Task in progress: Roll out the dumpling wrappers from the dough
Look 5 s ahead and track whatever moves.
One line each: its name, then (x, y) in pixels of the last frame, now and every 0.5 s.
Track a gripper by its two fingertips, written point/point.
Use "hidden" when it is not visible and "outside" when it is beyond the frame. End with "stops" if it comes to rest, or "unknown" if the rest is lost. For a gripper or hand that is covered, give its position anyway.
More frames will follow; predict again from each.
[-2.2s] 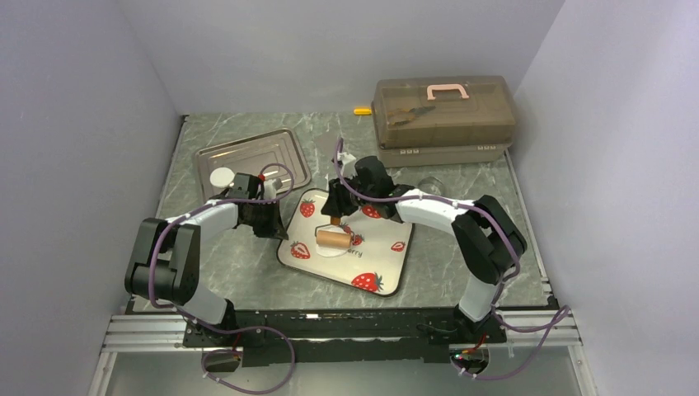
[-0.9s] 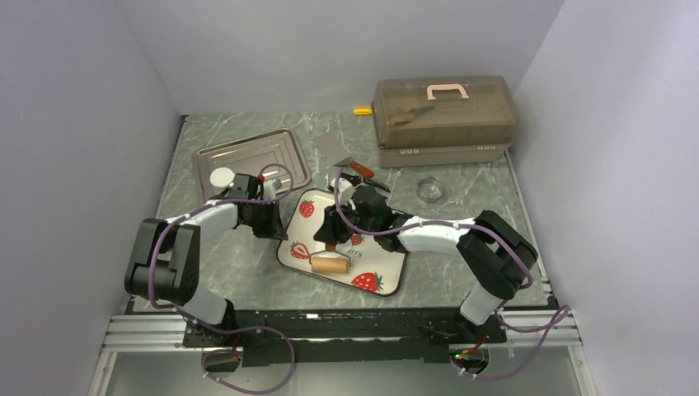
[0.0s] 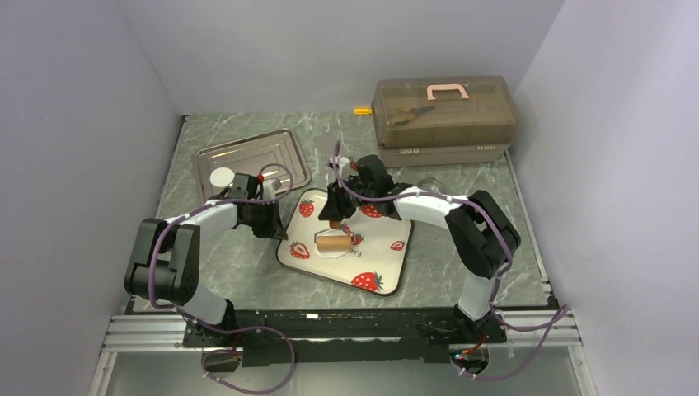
wooden dough roller: (334, 235) (335, 241) (333, 243) (335, 248) (338, 254) (349, 260) (342, 227) (358, 224) (385, 213) (394, 220) (395, 226)
robot's right gripper: (320, 220)/(324, 216) (321, 231)/(325, 226) (318, 236)/(322, 231) (320, 240)/(324, 234) (322, 250)/(326, 244) (329, 249)/(334, 244) (323, 208)/(329, 206) (354, 202)/(361, 203) (376, 190)/(383, 192) (394, 210)/(399, 216) (415, 192)/(435, 208)

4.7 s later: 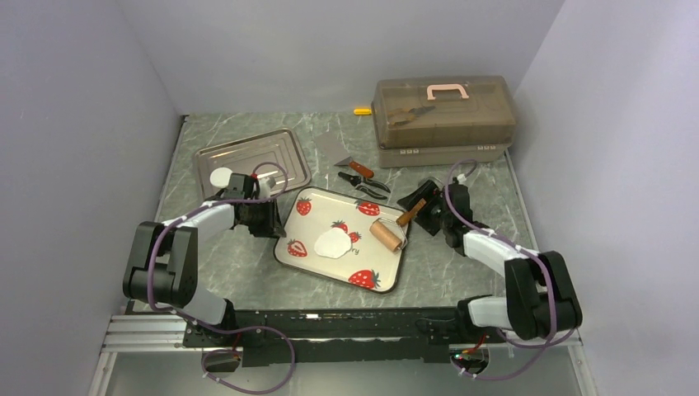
wooden dough roller: (396, 225) (395, 226) (393, 225) (382, 238) (371, 250) (366, 256) (366, 256) (366, 256) (372, 253) (385, 246) (425, 226)
strawberry-print tray: (342, 240) (342, 240) (342, 240) (342, 240) (342, 240) (342, 240) (342, 240) (342, 240) (342, 240) (344, 240) (365, 243)
flattened white dough: (333, 243) (333, 243) (333, 243) (333, 243) (333, 243) (333, 243) (333, 243) (333, 243) (333, 243) (335, 243) (351, 242)
metal ring cutter: (430, 189) (430, 189) (430, 189) (393, 203) (354, 218) (332, 223) (321, 220) (317, 218) (315, 217) (314, 216) (315, 225)
robot's left gripper: (278, 235)/(285, 234) (273, 222)/(289, 221) (268, 211)/(290, 214) (271, 200)/(291, 204) (300, 203)/(318, 215) (315, 205)/(328, 218) (315, 206)/(315, 206) (312, 207)/(312, 207) (308, 205)/(308, 205) (309, 206)/(309, 206) (311, 214)/(311, 214)
robot's right gripper: (399, 201)/(416, 217) (434, 175)/(455, 188) (440, 196)/(440, 197) (423, 162)/(424, 162) (358, 213)/(359, 213) (342, 221)/(343, 221) (344, 211)/(375, 212) (371, 239)/(400, 244) (378, 232)/(386, 234) (392, 211)/(400, 214) (441, 202)/(448, 207)

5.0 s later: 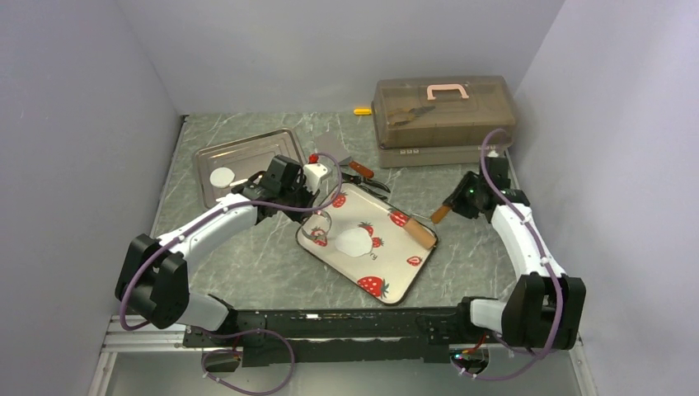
wooden dough roller: (429, 224) (436, 217) (441, 204) stops
metal ring cutter: (316, 225) (319, 225) (326, 226) (344, 229) (358, 236) (364, 238) (365, 241) (365, 243) (365, 244) stops
robot's left gripper: (312, 214)/(312, 214) (313, 213)/(313, 213) (316, 215)/(316, 215) (350, 214)/(350, 214) (359, 224)/(359, 224) (361, 226)/(361, 226) (359, 232)/(359, 232) (360, 230)/(360, 230) (359, 233)/(359, 233) stops
robot's right gripper: (446, 203)/(452, 208) (450, 191)/(454, 197) (459, 190)/(463, 199) (436, 173)/(454, 184) (378, 223)/(391, 225) (374, 232)/(379, 232) (376, 237)/(376, 237) (376, 234)/(377, 235) (376, 237)/(377, 237) (374, 237)/(375, 237) (376, 242)/(377, 242)

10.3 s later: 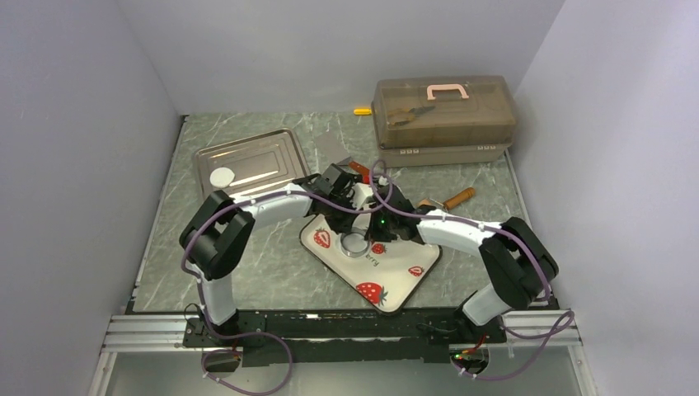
metal scraper with wooden handle: (341, 154) (341, 154) (341, 154) (341, 154) (341, 154) (341, 154) (341, 154) (340, 154) (337, 152) (332, 162) (331, 171)
robot's left gripper: (351, 235)/(351, 235) (365, 242)/(365, 242) (358, 223)/(358, 223) (353, 236)/(353, 236) (353, 233)/(353, 233) (347, 226)/(349, 229) (330, 190)/(347, 204) (303, 172)/(323, 187) (303, 170)/(323, 185) (308, 163)/(324, 183) (333, 164)/(337, 191)
robot's right gripper: (368, 237)/(368, 237) (383, 250)/(383, 250) (377, 229)/(377, 229) (371, 239)/(371, 240) (370, 236)/(371, 236) (370, 233)/(379, 234) (373, 189)/(397, 198) (360, 159)/(373, 173) (362, 164)/(365, 168) (357, 164)/(359, 166) (358, 181)/(360, 182)

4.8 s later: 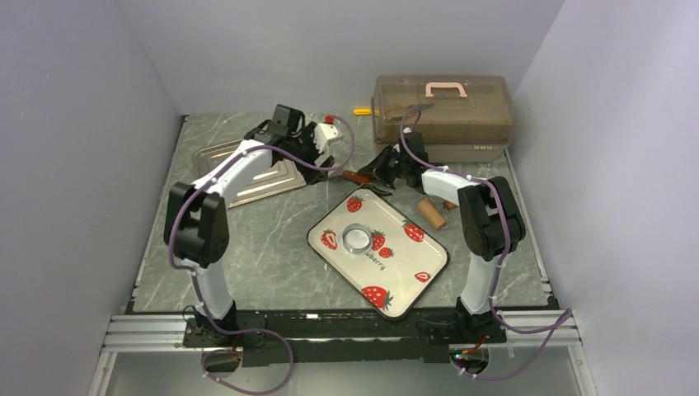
metal scraper with wooden handle: (330, 167) (332, 176) (331, 176) (330, 172) (328, 170) (331, 171) (330, 173) (328, 176) (328, 181) stops
steel baking tray: (250, 171) (250, 171) (250, 171) (248, 172) (235, 178) stops
small round white wrapper: hidden (220, 178) hidden (215, 179) (204, 181) stops
robot's left gripper: (318, 157)/(329, 180) (351, 162)/(350, 189) (349, 164)/(342, 191) (348, 179)/(343, 195) (350, 166)/(351, 171) (362, 160)/(363, 165) (357, 158)/(359, 163) (358, 166)/(360, 171) (358, 153)/(365, 174) (356, 161)/(362, 183) (357, 172)/(359, 177)
robot's right gripper: (359, 174)/(360, 175) (358, 191)/(359, 191) (362, 194)/(365, 195) (365, 192)/(374, 196) (376, 170)/(389, 175) (371, 150)/(382, 156) (366, 143)/(378, 150) (362, 145)/(365, 148) (364, 154)/(366, 156) (361, 151)/(363, 153) (358, 149)/(365, 154)

